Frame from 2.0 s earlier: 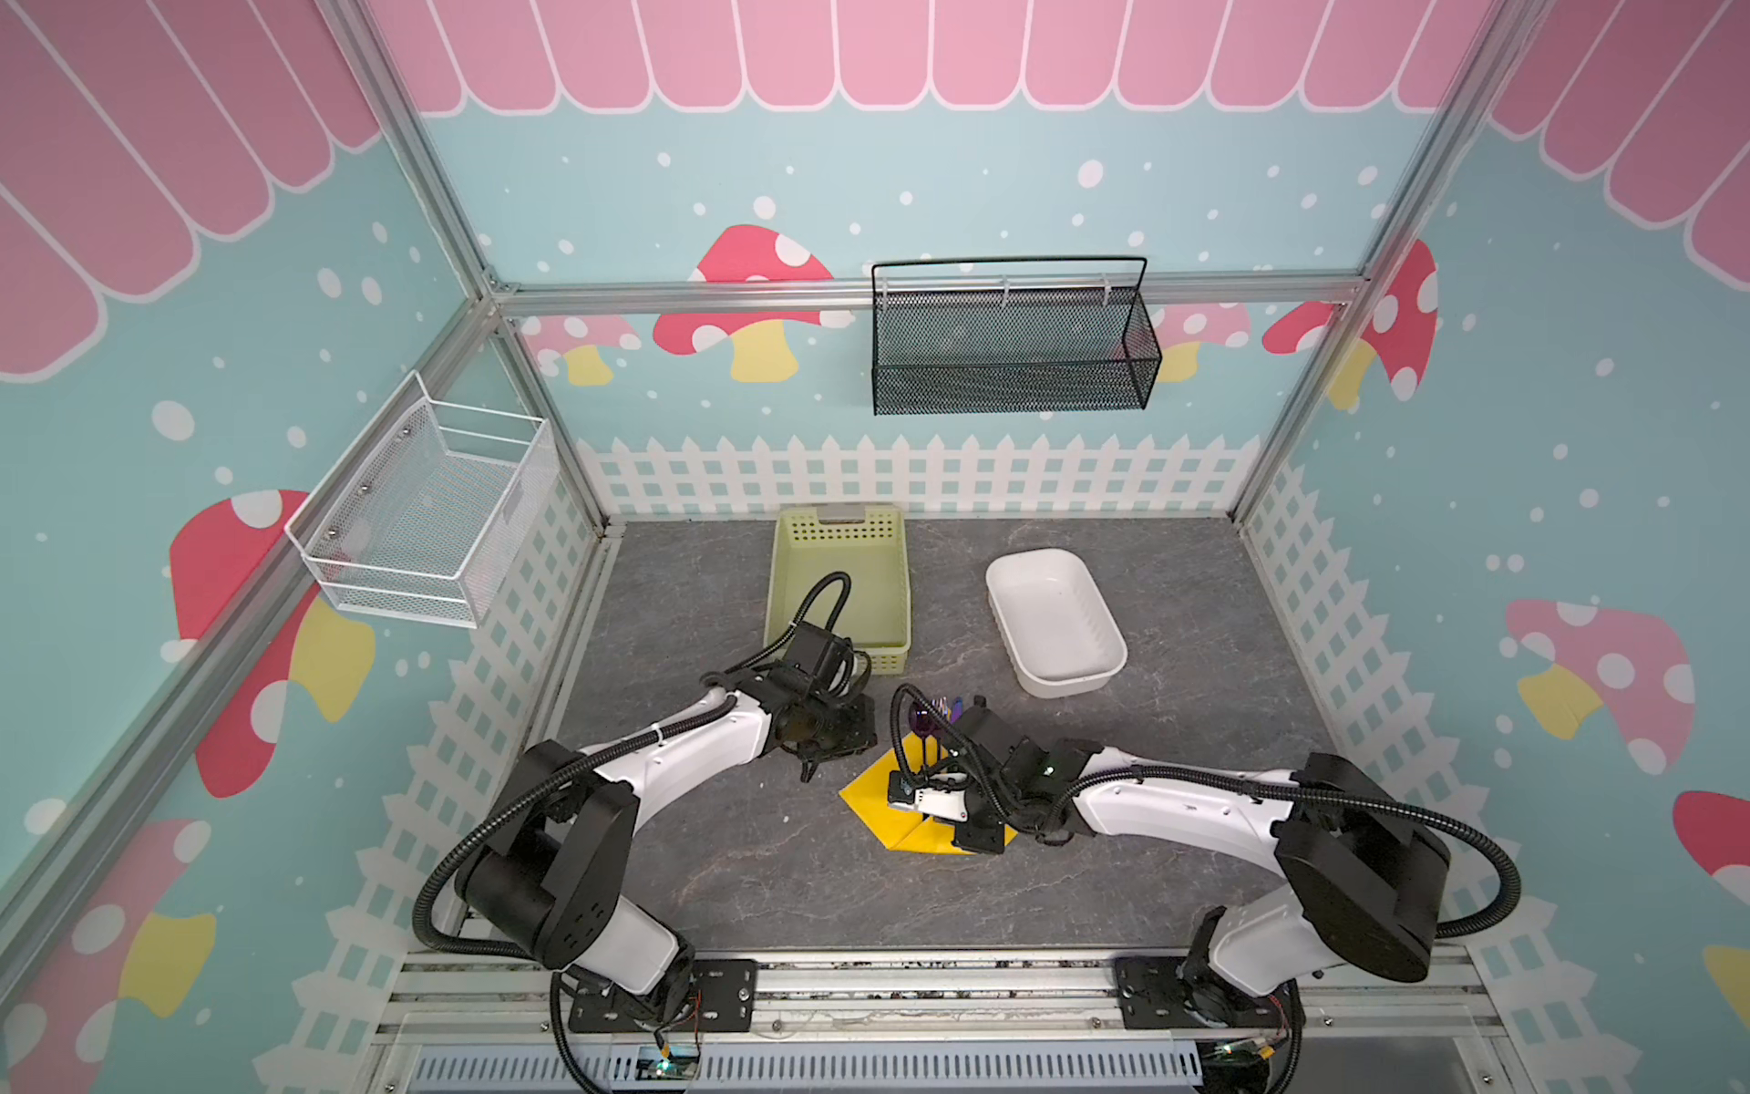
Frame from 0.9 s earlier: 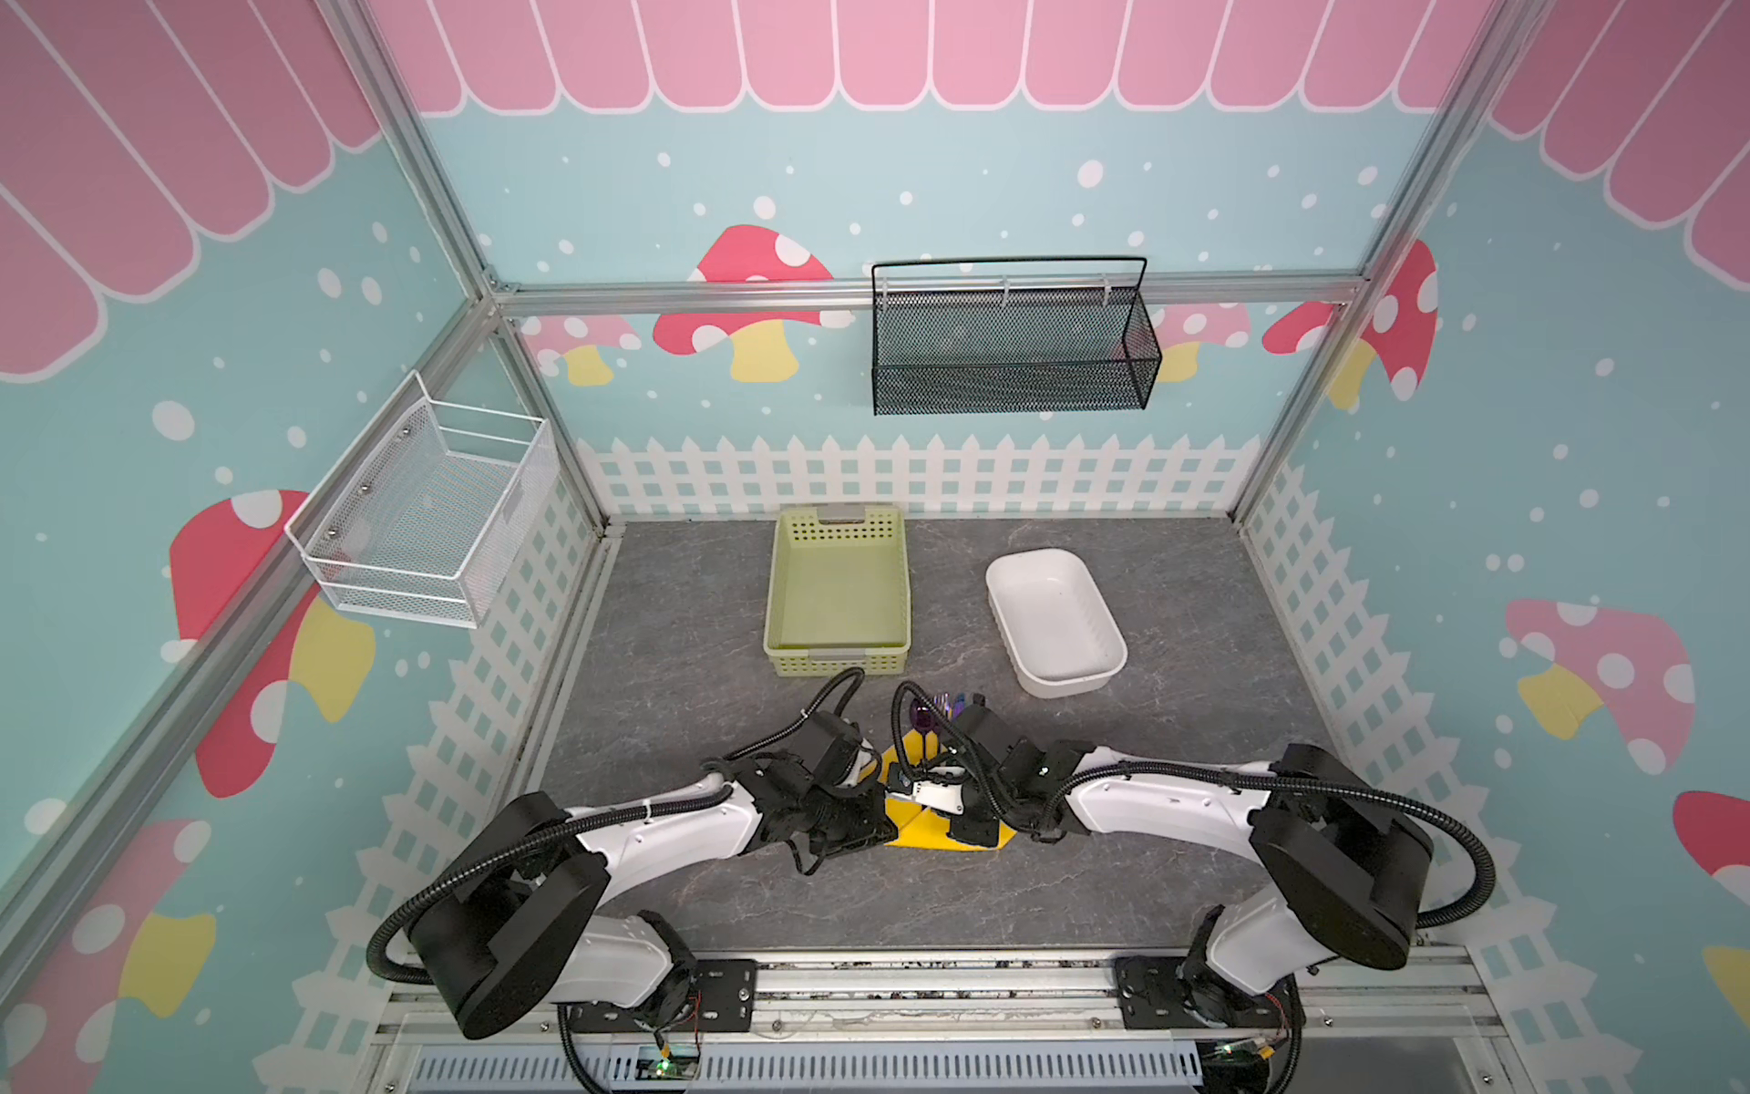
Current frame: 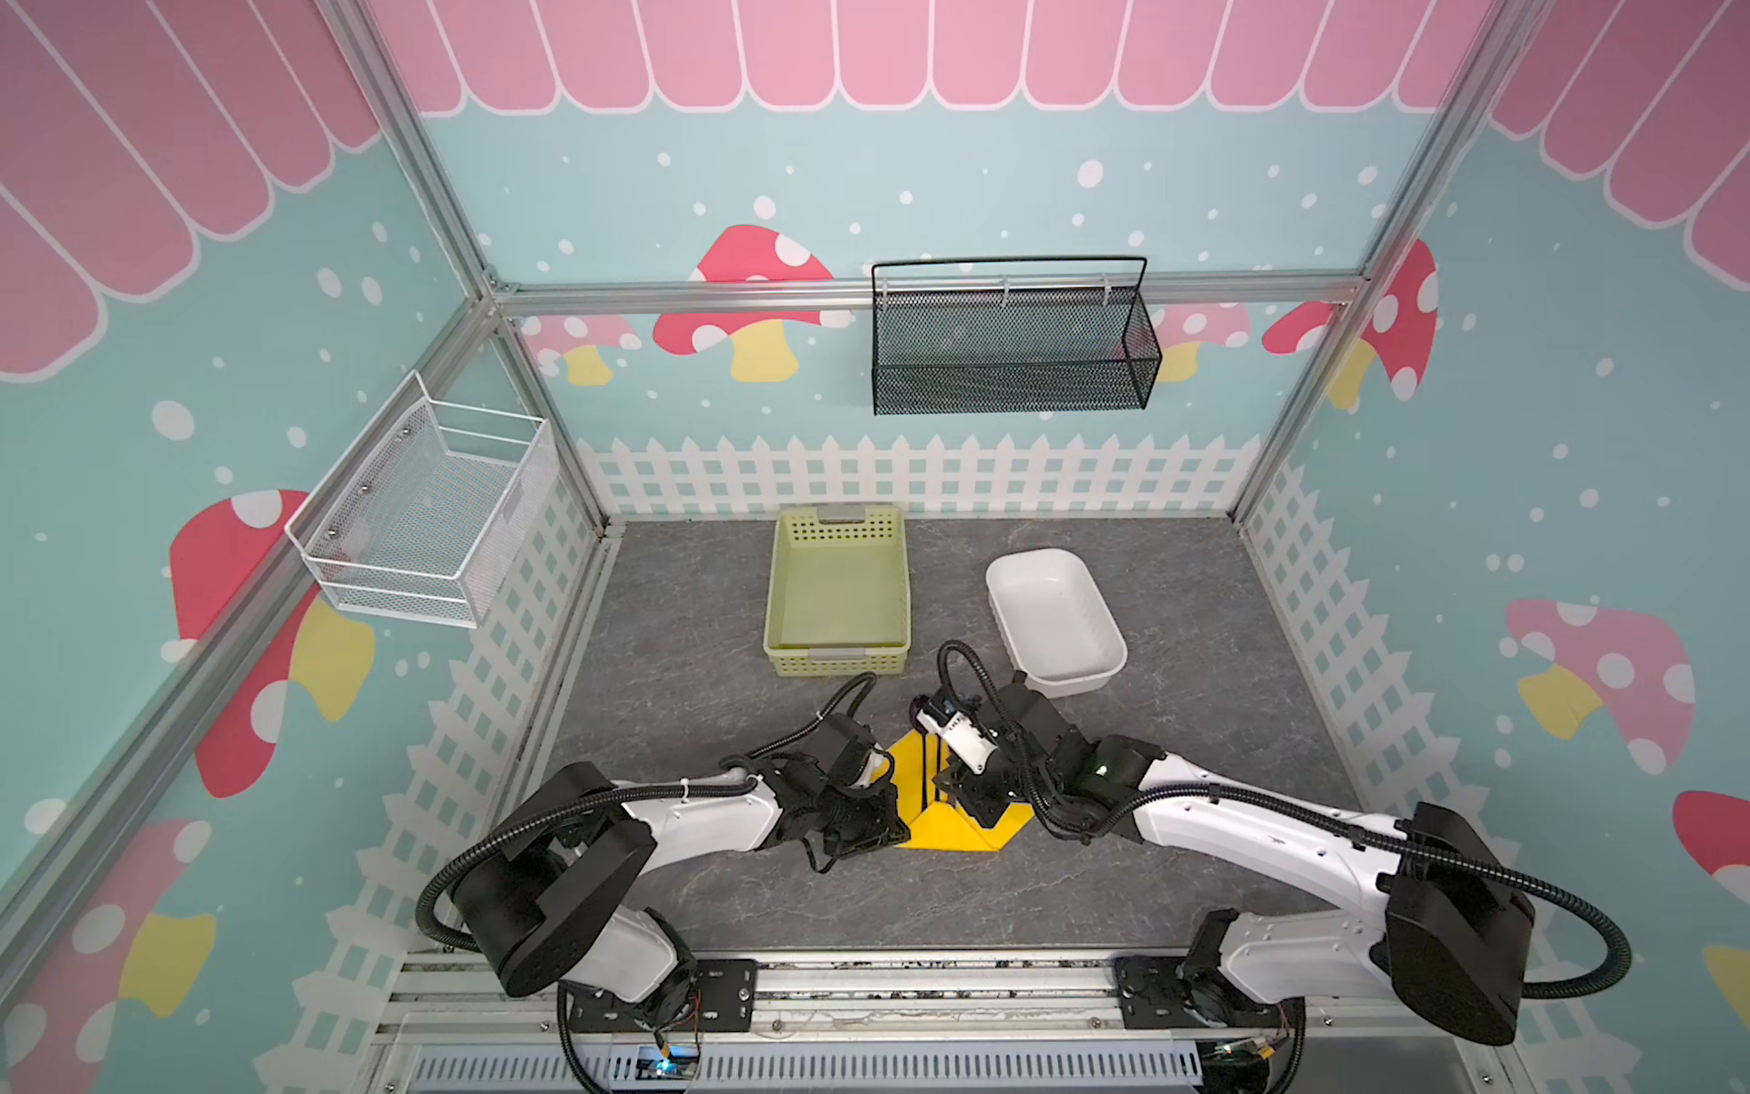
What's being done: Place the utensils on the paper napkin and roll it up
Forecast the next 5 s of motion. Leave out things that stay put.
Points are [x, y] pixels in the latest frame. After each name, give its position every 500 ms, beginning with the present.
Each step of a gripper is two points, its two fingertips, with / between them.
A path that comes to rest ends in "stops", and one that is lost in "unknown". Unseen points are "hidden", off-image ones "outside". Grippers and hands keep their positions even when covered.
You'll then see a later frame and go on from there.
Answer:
robot's right gripper: [936, 781]/[949, 764] [971, 840]/[972, 840] stops

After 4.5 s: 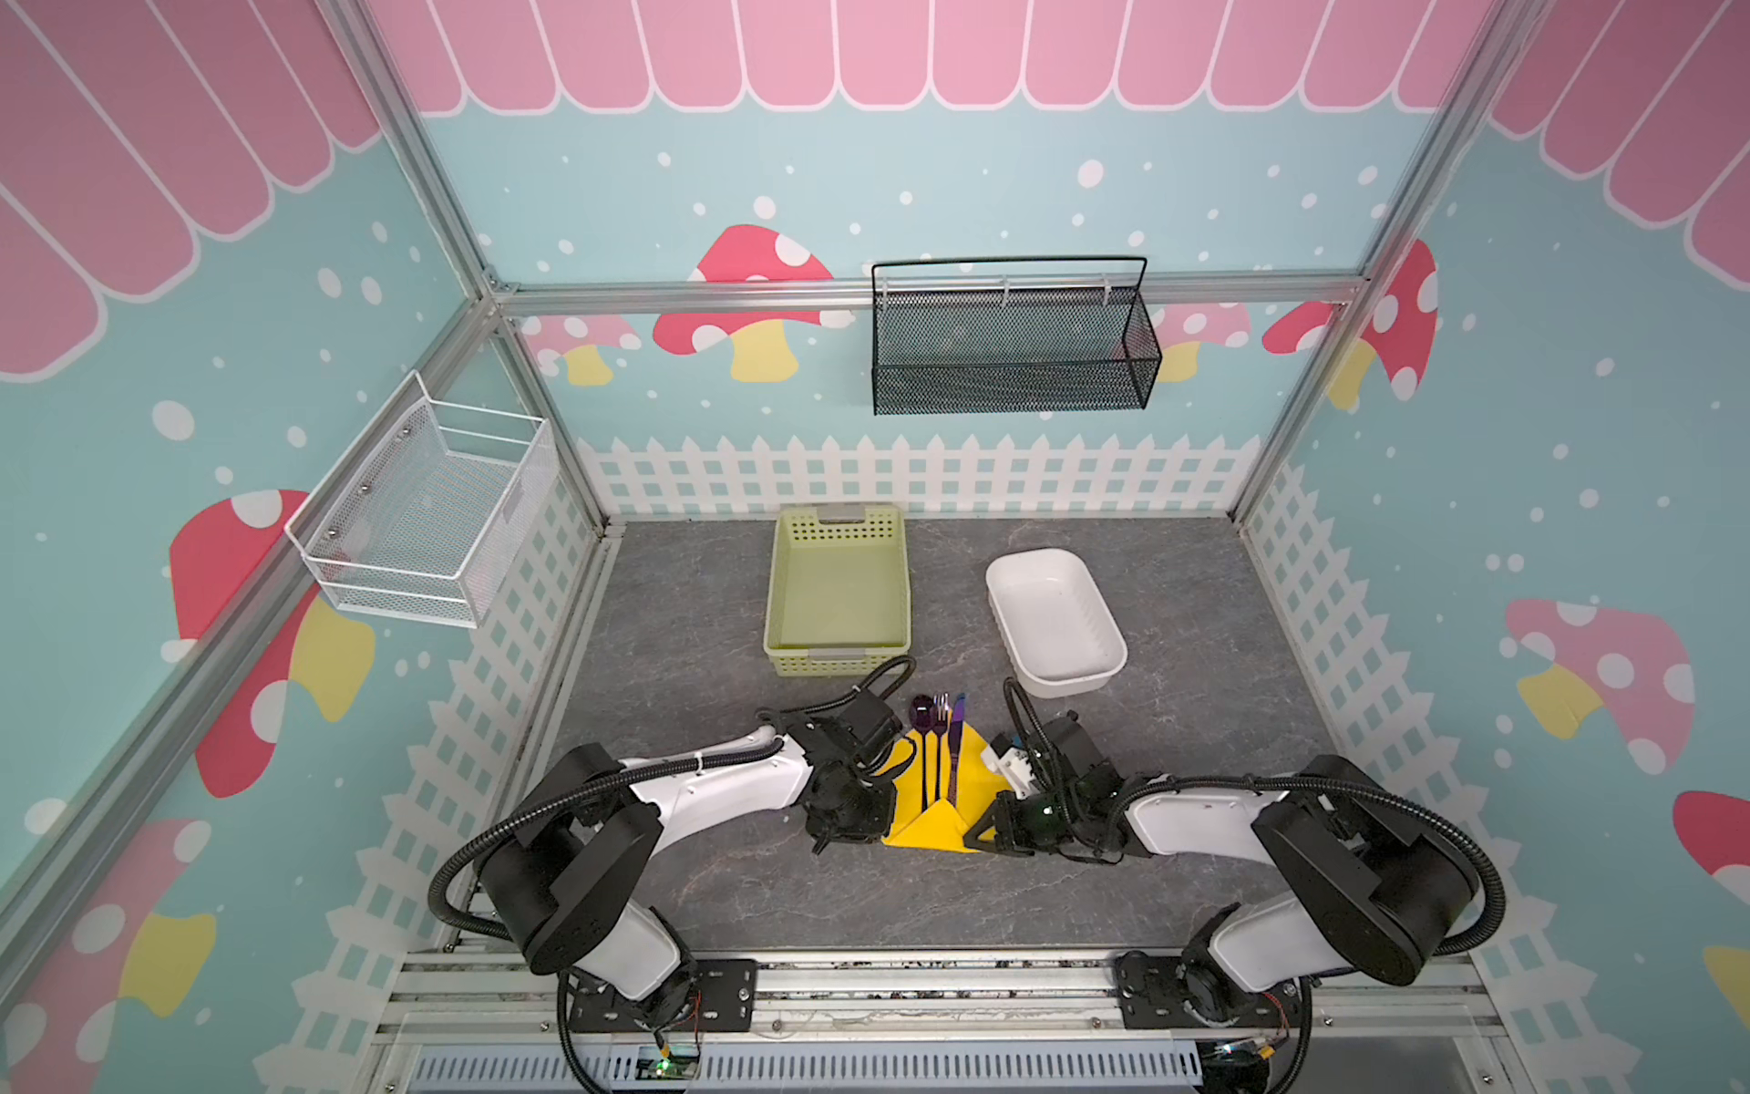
robot's left gripper: [877, 837]/[877, 837] [917, 828]/[917, 828] stops
robot's right gripper: [966, 841]/[967, 842] [967, 841]/[968, 841] [965, 840]/[965, 840] [989, 844]/[990, 844] [973, 818]/[974, 818] [949, 762]/[962, 766] [946, 756]/[960, 762] [943, 753]/[956, 759] [982, 763]/[991, 766] [1034, 789]/[1056, 796] [1015, 791]/[1033, 798]

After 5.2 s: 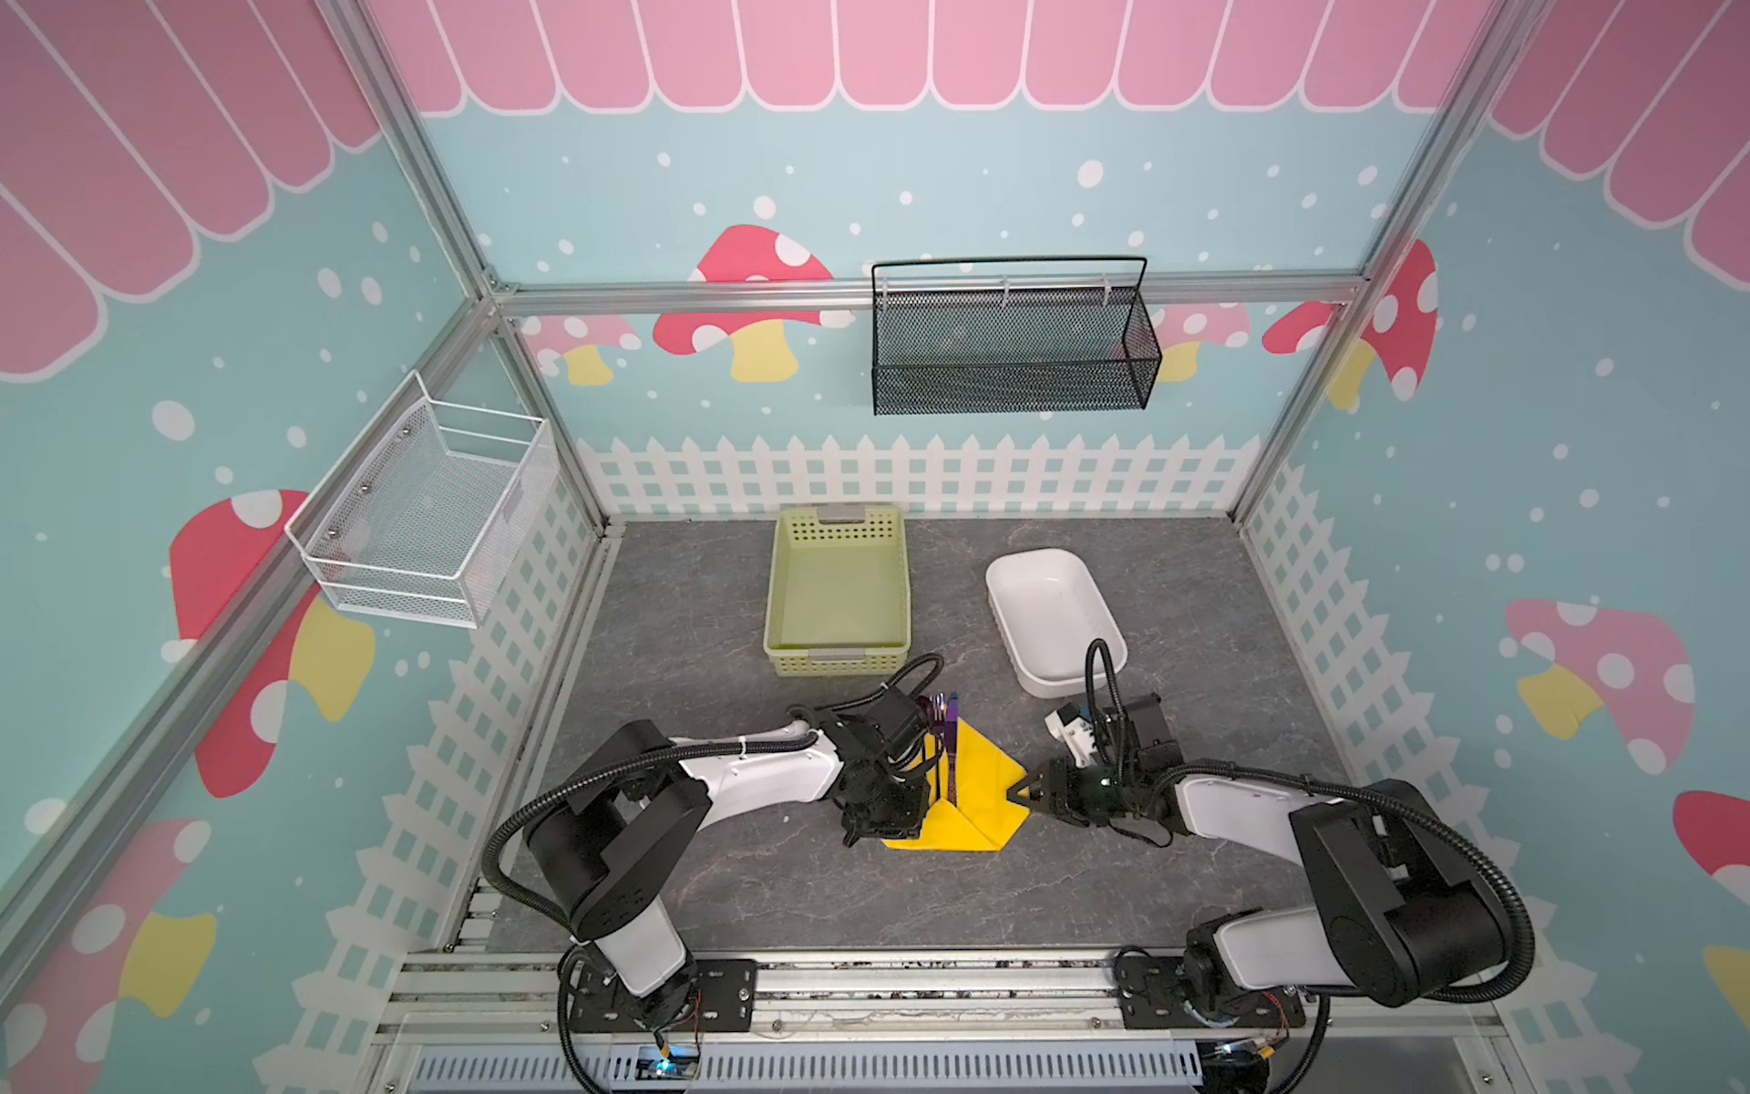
robot's left gripper: [916, 835]/[916, 835] [916, 835]/[916, 835] [923, 830]/[925, 830] [949, 816]/[950, 816] [949, 817]/[949, 817] [946, 820]/[946, 820] [945, 820]/[945, 820] [927, 815]/[930, 815] [898, 832]/[898, 832] stops
robot's right gripper: [1008, 795]/[1023, 802] [1002, 798]/[1013, 808] [1012, 782]/[1022, 788] [1017, 785]/[1024, 789] [1021, 777]/[1028, 780] [1018, 771]/[1018, 771] [967, 762]/[968, 762] [948, 766]/[949, 766] [924, 768]/[925, 768] [901, 774]/[902, 774] [893, 785]/[893, 785]

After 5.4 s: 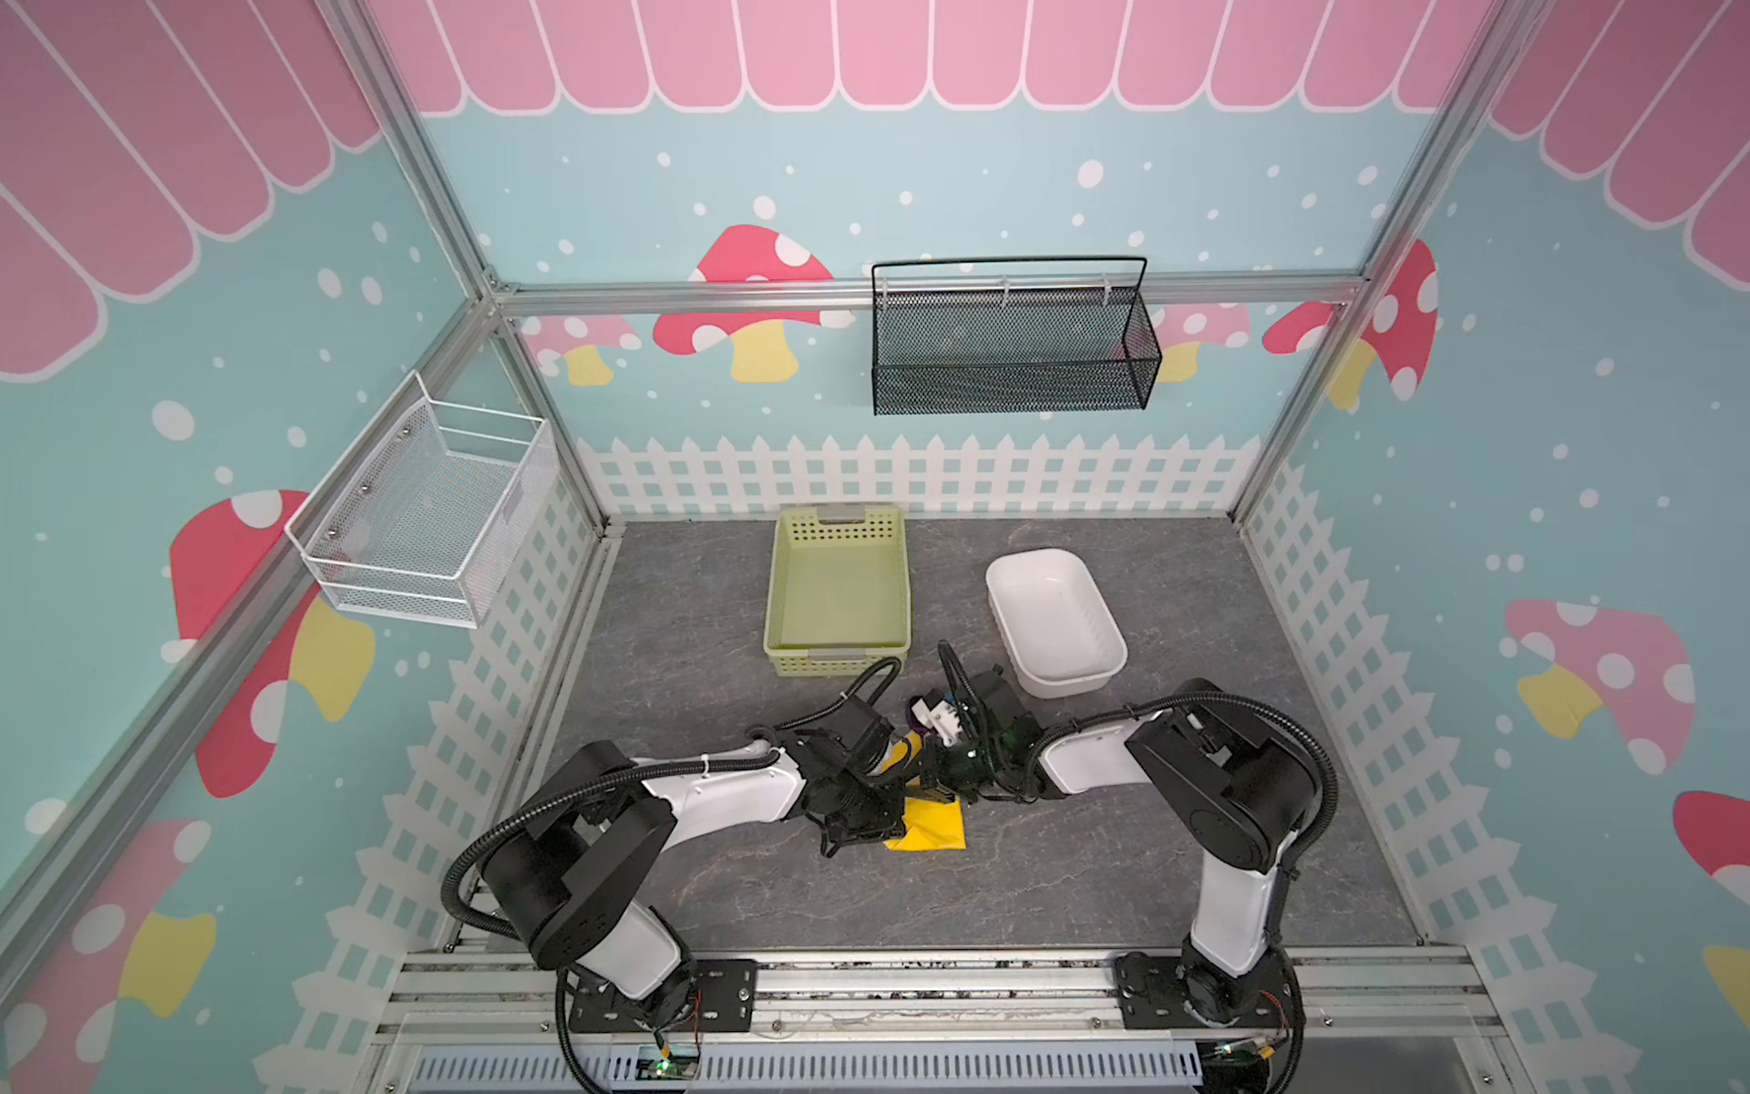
robot's left gripper: [903, 834]/[903, 834] [887, 827]/[887, 827] [868, 783]/[869, 783] [883, 772]/[883, 772] [887, 782]/[887, 782] [883, 792]/[883, 792] [882, 793]/[882, 793] [882, 793]/[882, 793] [870, 789]/[870, 789] [890, 800]/[890, 800] [888, 806]/[888, 806]

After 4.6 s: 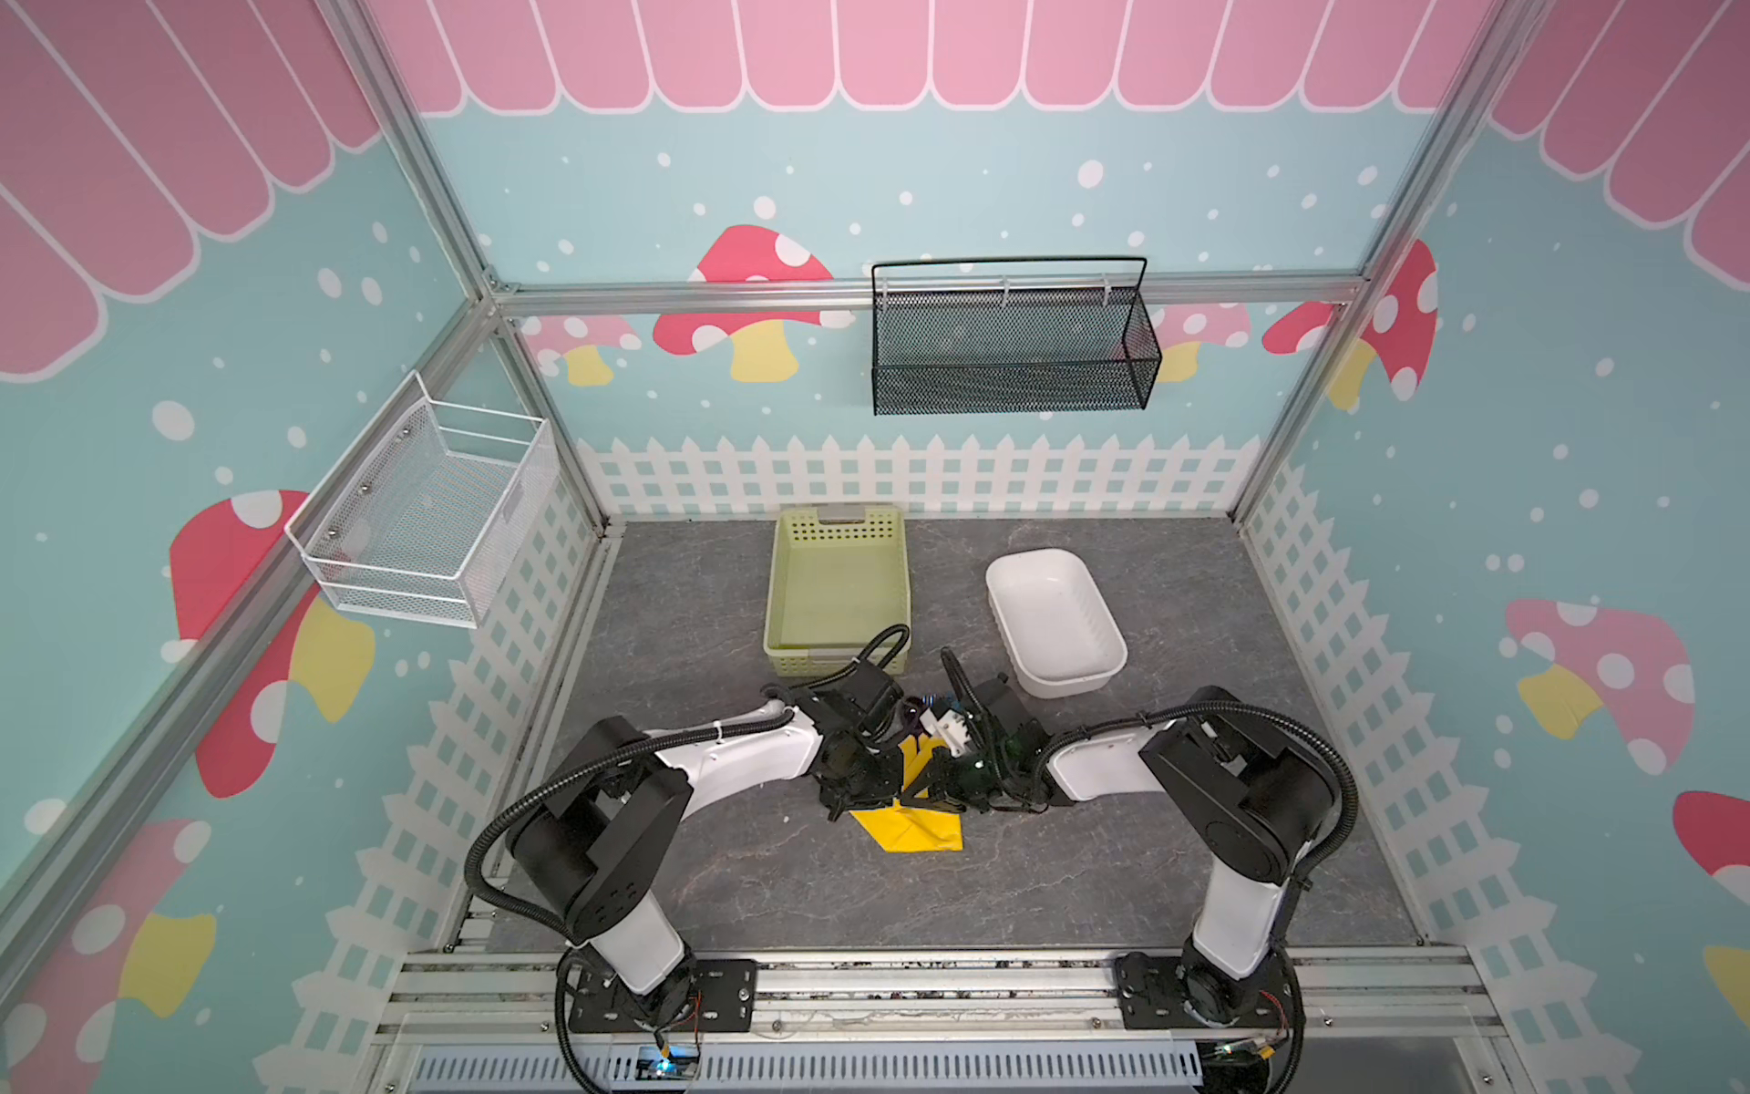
robot's right gripper: [902, 800]/[903, 800] [904, 791]/[905, 791] [927, 825]/[927, 826] [926, 835]/[927, 835] [925, 834]/[926, 834] [928, 828]/[929, 829] [954, 826]/[955, 826] stops

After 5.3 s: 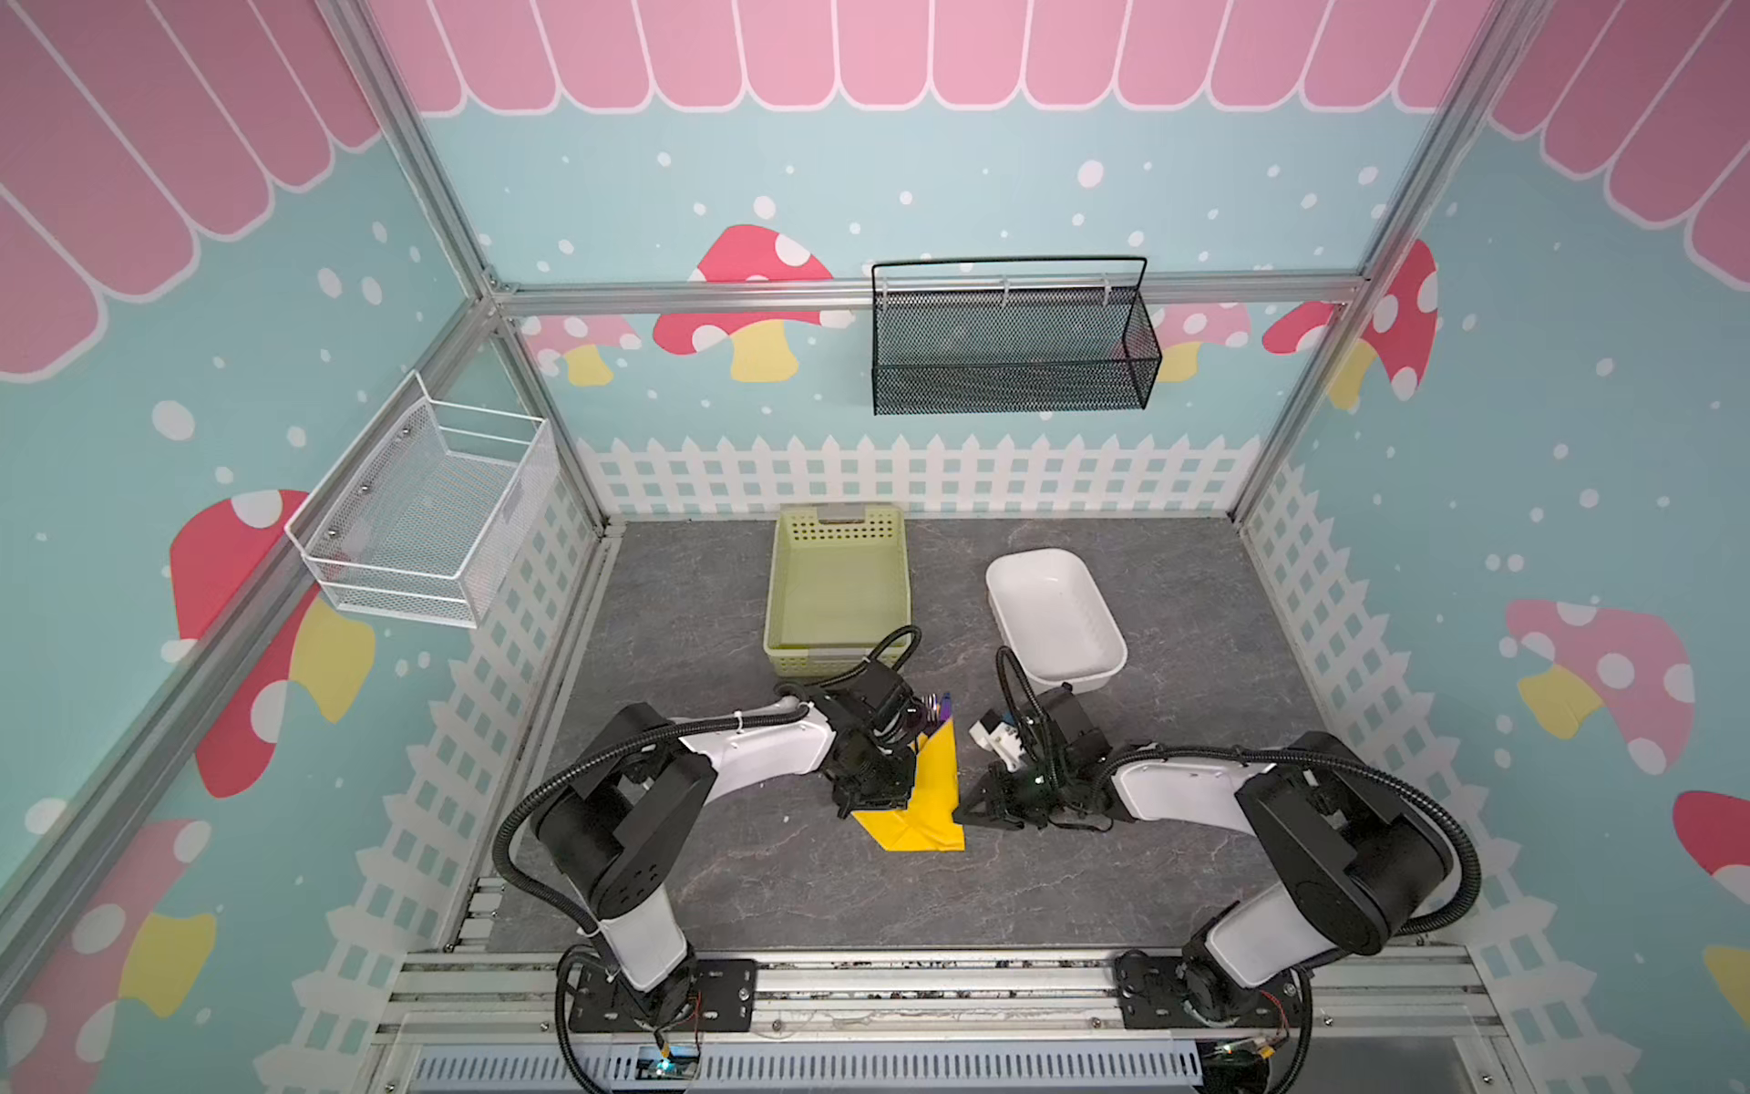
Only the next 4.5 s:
robot's right gripper: [955, 818]/[955, 818] [957, 825]/[958, 826] [953, 802]/[953, 803] [955, 809]/[956, 809] [952, 795]/[953, 795] [954, 787]/[955, 787] [952, 783]/[952, 784] [947, 764]/[948, 765] [950, 769]/[951, 769] [946, 753]/[947, 753]

